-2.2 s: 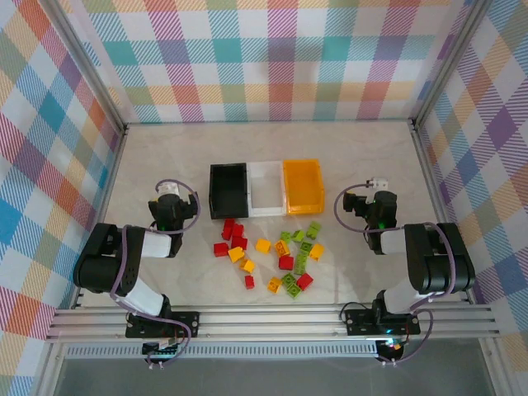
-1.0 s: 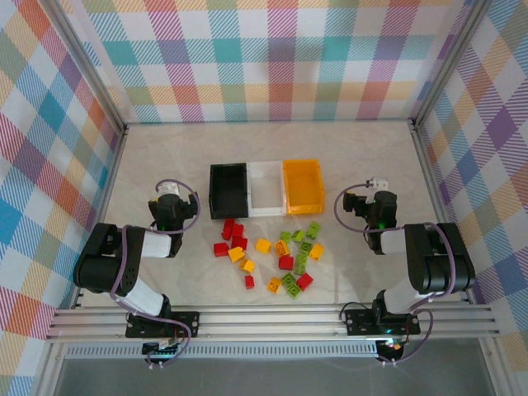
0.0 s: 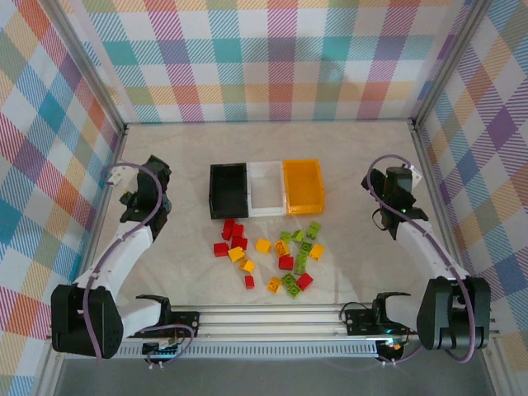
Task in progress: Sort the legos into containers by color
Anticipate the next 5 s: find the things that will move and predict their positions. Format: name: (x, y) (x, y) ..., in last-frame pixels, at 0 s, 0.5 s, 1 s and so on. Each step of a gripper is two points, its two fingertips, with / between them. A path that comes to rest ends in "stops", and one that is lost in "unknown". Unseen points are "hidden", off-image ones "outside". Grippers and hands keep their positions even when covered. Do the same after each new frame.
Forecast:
yellow lego brick: (316, 252) (316, 252) (316, 252) (321, 256) (314, 234) (297, 208) (280, 190) (270, 181) stops
robot's left gripper: (130, 188)/(148, 163) (168, 196)/(190, 176) (192, 229)/(216, 216) (192, 231)/(217, 217) (200, 235)/(226, 225) (198, 241)/(225, 233) (202, 252)/(229, 246) (227, 282)/(253, 289) (241, 281)/(256, 286) (246, 279)/(252, 282) (224, 210)/(230, 209)
robot's right gripper: (374, 177)/(398, 194) (327, 213)/(350, 222) (312, 242)/(332, 249) (319, 248)/(333, 253) (319, 237)/(328, 240) (267, 185)/(275, 186) (255, 179)/(273, 180) (282, 202)/(303, 203) (294, 209)/(315, 211) (296, 210)/(318, 212) (300, 213)/(321, 216)

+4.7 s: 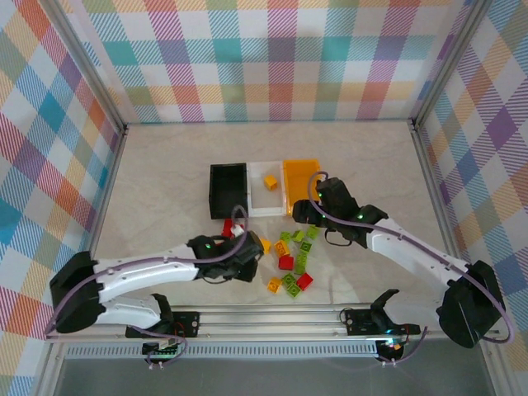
red lego brick: hidden hidden hidden (221, 249) hidden hidden hidden (226, 185) (224, 181) stops
robot's left gripper: (244, 265)/(250, 267) (223, 196)/(230, 195) (218, 184)/(239, 180) (204, 251)/(228, 247) (212, 250)/(227, 247) (209, 247)/(218, 245) (224, 185)/(233, 183) (221, 169)/(245, 162) (213, 216)/(239, 210) (203, 231)/(229, 225) (203, 232)/(229, 226)
robot's right gripper: (297, 210)/(319, 212) (302, 214)/(324, 217) (309, 221)/(332, 225) (308, 224)/(330, 228) (308, 223)/(330, 227) (308, 223)/(330, 228) (310, 227)/(333, 232) (311, 232)/(333, 238) (307, 225)/(324, 232) (310, 230)/(319, 234) (313, 231)/(325, 237)

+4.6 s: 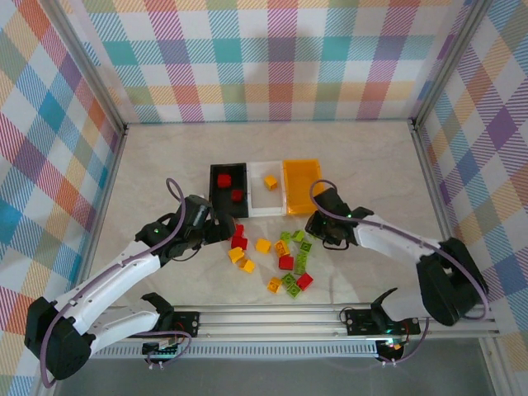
green lego brick: (305, 247) (304, 247) (303, 246) (302, 246) (302, 246) (302, 246) (302, 246) hidden hidden hidden (294, 183)
robot's left gripper: (203, 232)/(229, 225) (203, 233)/(229, 226) (202, 236)/(229, 229) (205, 237)/(231, 231) (203, 239)/(231, 232) (201, 241)/(229, 234) (199, 246)/(227, 239) stops
robot's right gripper: (311, 228)/(320, 232) (312, 236)/(330, 244) (317, 241)/(337, 249) (324, 248)/(339, 253) (320, 234)/(329, 237) (297, 185)/(312, 189) (295, 214)/(315, 217) (296, 248)/(314, 247) (300, 248)/(309, 247) (300, 221)/(309, 221) (288, 182)/(306, 185)

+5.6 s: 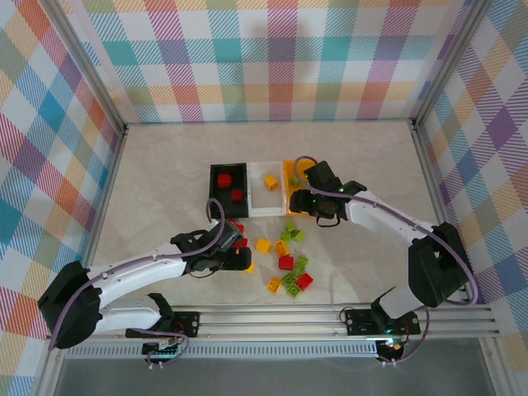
green lego brick: (297, 235) (297, 235) (297, 235) (297, 235) (297, 235) hidden hidden hidden (299, 192) hidden (307, 191)
robot's left gripper: (219, 257)/(245, 258) (227, 251)/(246, 254) (225, 248)/(238, 249) (257, 184)/(270, 183) (260, 179)/(284, 179) (234, 209)/(263, 208) (209, 234)/(237, 230) (208, 238)/(237, 234) (210, 246)/(239, 244) (225, 266)/(250, 273) (238, 263)/(252, 268)
robot's right gripper: (296, 204)/(316, 208) (300, 203)/(320, 207) (301, 204)/(322, 208) (308, 219)/(329, 224) (306, 231)/(327, 235) (296, 235)/(314, 240) (296, 234)/(305, 237) (304, 213)/(310, 215) (292, 183)/(308, 187) (302, 195)/(322, 201) (311, 197)/(331, 204)

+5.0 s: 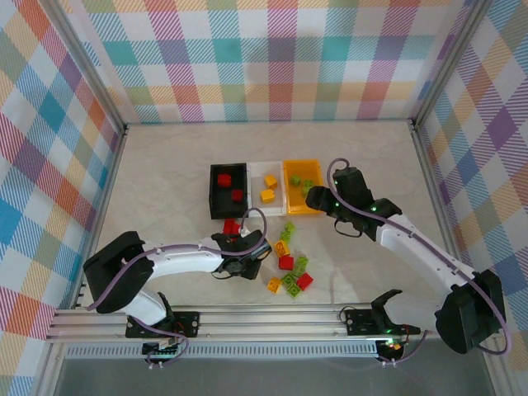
green lego brick: (290, 226) (290, 226) (290, 226) hidden hidden hidden hidden hidden (299, 200) hidden (295, 201)
robot's left gripper: (238, 263)/(252, 268) (246, 240)/(257, 244) (260, 184)/(271, 185) (255, 175)/(281, 175) (211, 228)/(241, 226) (199, 242)/(228, 236) (198, 240)/(227, 234) (196, 239)/(226, 233) (197, 239)/(227, 233) (213, 244)/(240, 244) (226, 241)/(252, 244)
robot's right gripper: (311, 197)/(331, 204) (315, 205)/(334, 212) (316, 219)/(335, 226) (294, 235)/(314, 239) (281, 222)/(296, 224) (291, 225)/(296, 225) (300, 188)/(306, 189) (291, 177)/(304, 180) (293, 179)/(313, 183) (299, 208)/(318, 212) (302, 206)/(322, 211)

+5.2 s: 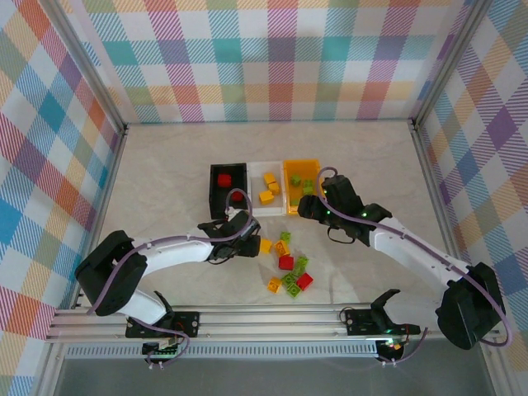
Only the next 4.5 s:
red lego brick: hidden (246, 241) hidden hidden hidden hidden hidden hidden hidden (237, 180)
robot's left gripper: (229, 240)/(253, 244) (221, 246)/(243, 248) (223, 248)/(248, 250) (239, 236)/(260, 237) (234, 236)/(254, 235) (234, 237)/(249, 237) (226, 235)/(240, 234) (219, 192)/(232, 188) (223, 173)/(249, 165) (200, 211)/(229, 202)
robot's right gripper: (303, 206)/(323, 211) (304, 209)/(324, 214) (305, 210)/(325, 215) (306, 209)/(326, 214) (306, 209)/(326, 214) (306, 209)/(326, 214) (306, 209)/(326, 214) (307, 212)/(327, 219) (297, 228)/(317, 233) (252, 235)/(273, 233)

